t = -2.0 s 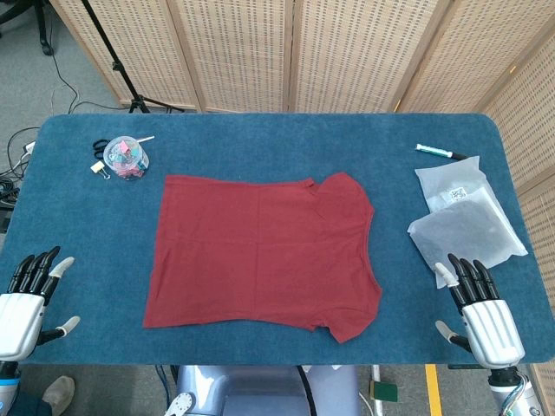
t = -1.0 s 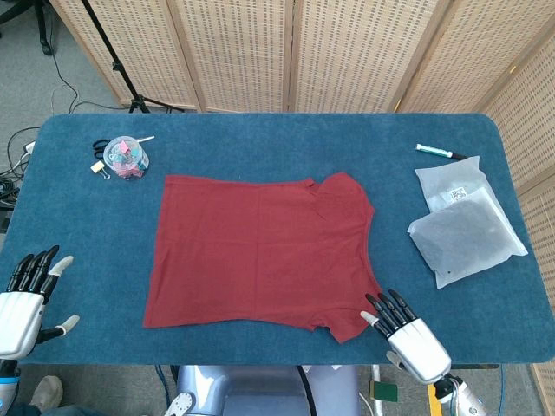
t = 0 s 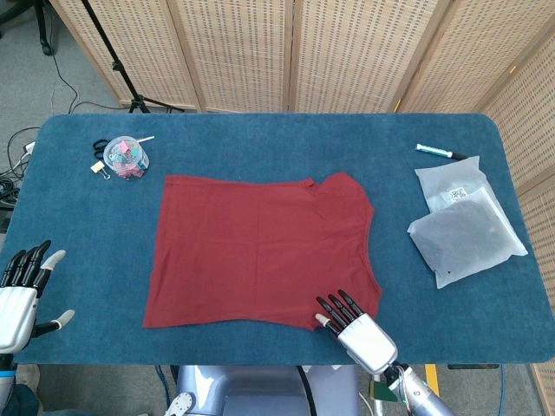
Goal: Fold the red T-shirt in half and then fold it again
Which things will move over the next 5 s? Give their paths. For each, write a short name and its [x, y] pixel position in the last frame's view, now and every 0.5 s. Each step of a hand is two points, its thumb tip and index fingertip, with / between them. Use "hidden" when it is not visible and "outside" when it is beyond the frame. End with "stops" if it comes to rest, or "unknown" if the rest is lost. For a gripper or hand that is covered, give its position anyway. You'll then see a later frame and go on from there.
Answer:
left robot hand: [73, 312]/[63, 252] [73, 312]/[64, 252] [75, 312]/[67, 252] [77, 312]/[70, 252] [121, 328]/[129, 287] [142, 331]/[149, 302] [149, 330]/[156, 302] [148, 322]/[154, 300] [148, 319]/[153, 304] [150, 318]/[154, 309] [152, 319]/[156, 312]
right robot hand: [349, 349]/[317, 315] [341, 336]/[320, 309] [339, 328]/[327, 312] [338, 322]/[330, 315] [339, 322]/[332, 316] stops

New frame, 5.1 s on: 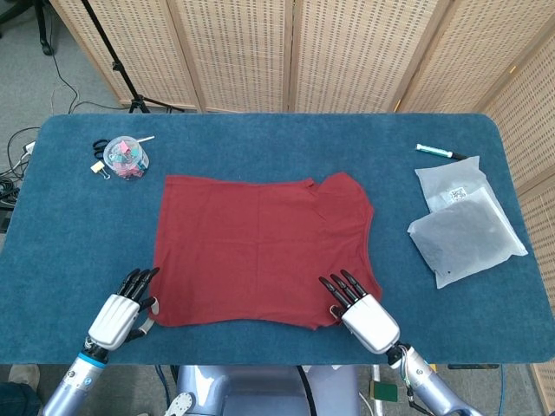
red T-shirt: [263, 252] [261, 261] [259, 285] [259, 304] [259, 310] [260, 302] [262, 287] [263, 275] [261, 270] [262, 267] [263, 265]
left robot hand: [153, 320]/[156, 312] [149, 333]/[154, 326] [143, 362]/[147, 354] [138, 384]/[143, 376] [141, 386]/[146, 379] [148, 357]/[153, 348] [154, 309]/[159, 300] [154, 276]/[159, 266] [154, 263]/[158, 253] [155, 254]/[156, 245] [156, 251]/[158, 243]
right robot hand: [341, 321]/[335, 315] [331, 343]/[324, 338] [327, 376]/[319, 371] [330, 396]/[323, 391] [334, 396]/[326, 392] [336, 359]/[328, 356] [336, 302]/[328, 301] [330, 259]/[323, 258] [329, 234]/[322, 234] [339, 220]/[333, 220] [345, 218]/[339, 217]

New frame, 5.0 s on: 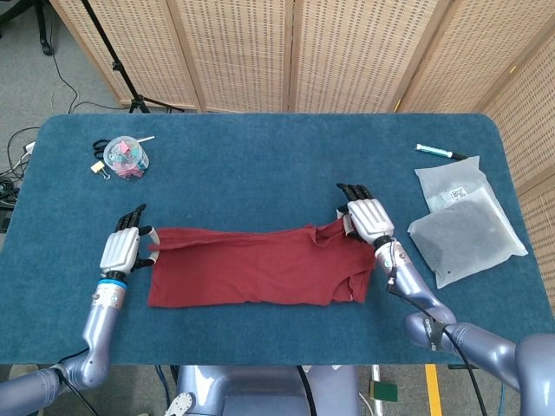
red T-shirt: [263, 265] [264, 264] [264, 264] [264, 264] [264, 264] [264, 264] [264, 264] [264, 265] [263, 265] [243, 260] [212, 252]
left robot hand: [156, 251]/[158, 243] [154, 241]/[160, 225] [148, 240]/[148, 208] [143, 244]/[145, 207] [152, 242]/[156, 210] [161, 242]/[166, 218] [166, 244]/[171, 225] [165, 243]/[168, 231] [162, 240]/[163, 232] [141, 235]/[142, 227] [109, 227]/[109, 219]
right robot hand: [345, 218]/[339, 217] [349, 238]/[339, 185] [354, 239]/[345, 184] [380, 272]/[370, 215] [395, 290]/[388, 232] [400, 295]/[394, 237] stops

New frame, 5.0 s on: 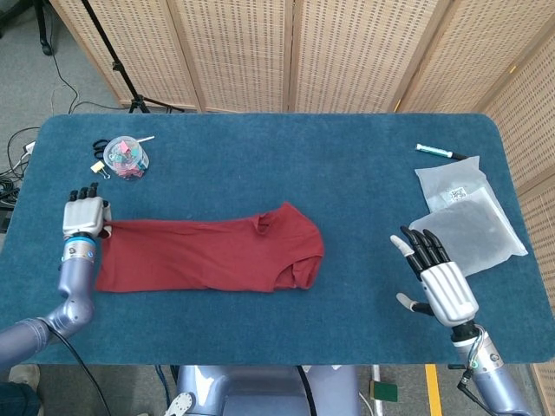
red T-shirt: [212, 252] [171, 244] [146, 240] [153, 239] [165, 238] [182, 237] [190, 238] stops
left robot hand: [109, 227]/[109, 219] [69, 221]/[68, 213] [47, 218]/[44, 210] [71, 218]/[72, 208] [110, 215]/[113, 203] [152, 210]/[155, 198] [183, 210]/[186, 198] [200, 211]/[204, 195] [213, 215]/[219, 164] [202, 210]/[207, 154] [160, 249]/[175, 210]

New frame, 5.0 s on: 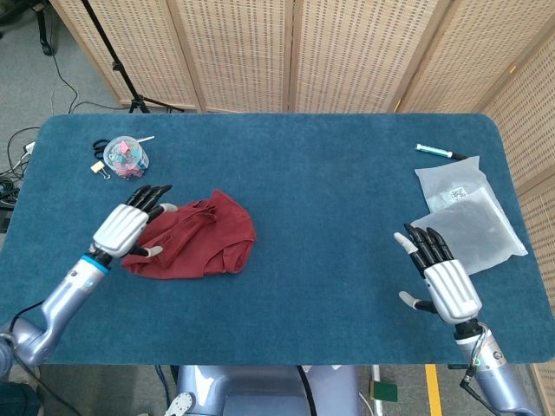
left robot hand: [161, 249]/[176, 209] [149, 253]/[165, 227] [155, 253]/[170, 233] [161, 254]/[176, 238] [162, 254]/[170, 246] [160, 252]/[166, 247] [167, 251]/[173, 245] [192, 251]/[198, 247] [217, 258]/[223, 256] [230, 265]/[246, 259] [227, 262]/[261, 239]

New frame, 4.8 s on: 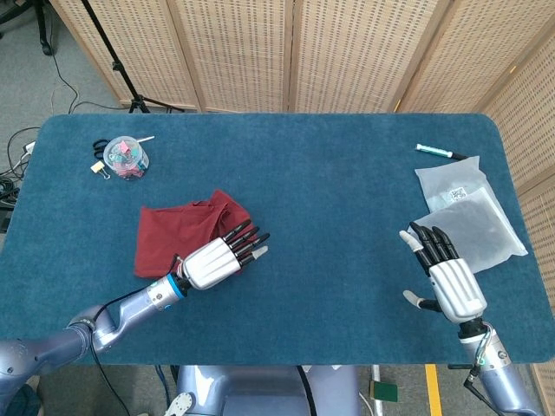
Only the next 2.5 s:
left robot hand: [231, 266]/[266, 249] [220, 255]/[250, 218] [209, 250]/[237, 211] [206, 248]/[234, 208] [219, 249]/[250, 211] [227, 250]/[257, 214]

